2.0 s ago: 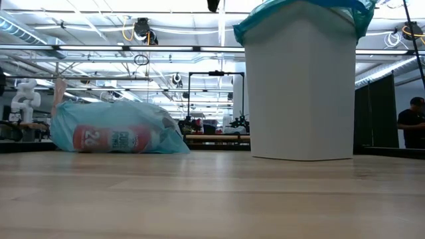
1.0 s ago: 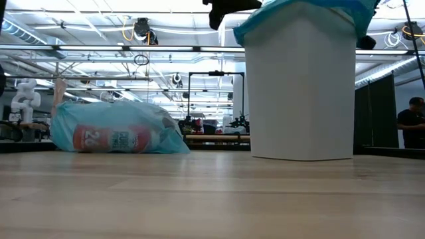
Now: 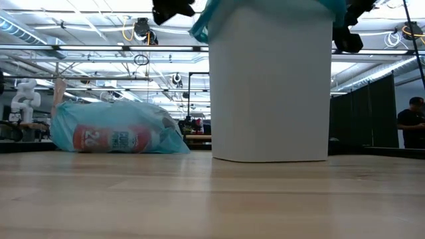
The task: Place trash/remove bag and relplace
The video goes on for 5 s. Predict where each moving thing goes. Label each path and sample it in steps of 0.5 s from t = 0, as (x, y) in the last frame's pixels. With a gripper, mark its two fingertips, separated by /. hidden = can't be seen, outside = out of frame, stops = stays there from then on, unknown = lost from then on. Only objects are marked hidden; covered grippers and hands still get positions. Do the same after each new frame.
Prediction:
robot's left gripper: (193, 15)/(193, 4) outside outside outside outside outside outside outside stops
robot's right gripper: (308, 48)/(310, 52) (304, 39)/(306, 43) (295, 21)/(296, 25) (287, 27)/(289, 37) (287, 39)/(288, 40) (285, 57)/(285, 57) (287, 64)/(287, 64) (301, 50)/(304, 55) (340, 7)/(341, 18) (345, 4)/(345, 5) (344, 5)/(344, 5)

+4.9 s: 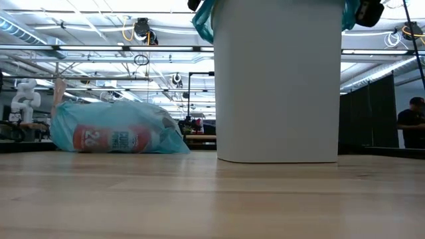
white trash bin: (278, 70) (280, 70) (271, 70) (264, 70) (261, 70) (258, 70) (255, 72) (252, 74) (251, 75) stops
empty teal bin liner with blue drawstring: (276, 9) (280, 9) (270, 9) (263, 9) (260, 10) (258, 11) (255, 15) (253, 18) (253, 20) (254, 23) (254, 28)
robot's left gripper: outside outside outside outside outside outside (197, 1)/outside (202, 22)/(208, 16) (200, 26)/(205, 20) (199, 30)/(204, 25) (201, 32)/(207, 27)
robot's right gripper: (344, 3)/(344, 3) (348, 10)/(348, 10) (344, 26)/(344, 26) (329, 24)/(329, 24) (328, 23)/(328, 23) (324, 19)/(324, 19) (318, 28)/(318, 28) (310, 45)/(310, 45) (319, 36)/(319, 36) outside (302, 0)/(302, 0)

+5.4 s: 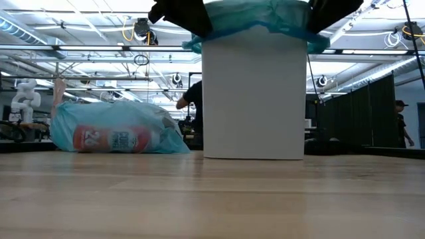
robot's left gripper: (204, 34)/(210, 29) (204, 30)/(210, 25) outside outside outside outside outside outside (180, 9)/(185, 2) (183, 32)/(188, 28) (201, 37)/(205, 31)
robot's right gripper: (306, 40)/(306, 40) outside (252, 5)/(252, 5) (236, 42)/(236, 42) (235, 52)/(235, 52) (246, 24)/(246, 24) (263, 45)/(263, 45) (263, 58)/(263, 58) (291, 39)/(291, 39) (305, 38)/(305, 38) (299, 43)/(299, 43)

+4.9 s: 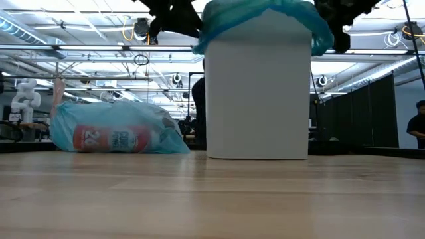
robot's left gripper: (199, 35)/(204, 29) (199, 43)/(204, 36) (183, 10)/(186, 1) (202, 28)/(206, 19) (210, 33)/(215, 23) (184, 4)/outside (192, 25)/(195, 19) (231, 12)/(234, 1) outside (198, 2)/outside (195, 7)/outside
robot's right gripper: (301, 40)/(301, 40) (297, 56)/(297, 56) (327, 28)/(327, 28) (315, 28)/(315, 28) (315, 39)/(315, 39) outside (255, 9)/(255, 9) (256, 20)/(256, 20) (234, 38)/(234, 38) (234, 77)/(234, 77) (230, 62)/(230, 62)

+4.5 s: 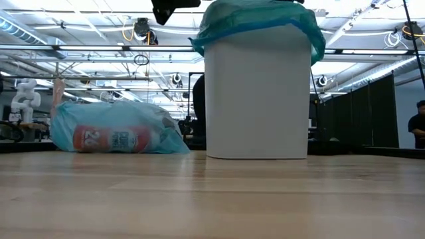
robot's left gripper: (198, 2)/outside (195, 7)/outside (195, 7)/outside (195, 23)/(197, 15) (197, 45)/(201, 38) (195, 50)/(199, 43) (175, 4)/outside outside outside outside outside
robot's right gripper: (234, 77)/(234, 77) (230, 62)/(230, 62) (256, 14)/(256, 14) (303, 38)/(303, 38) (295, 51)/(295, 51) (299, 51)/(299, 51) (313, 14)/(313, 14) (327, 0)/(327, 0) outside outside (329, 24)/(329, 24)

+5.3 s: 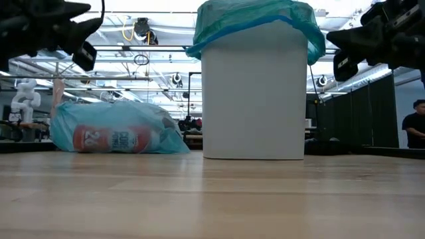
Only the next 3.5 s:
robot's right gripper: (326, 41)/(326, 41) (325, 56)/(325, 56) (327, 74)/(327, 74) stops

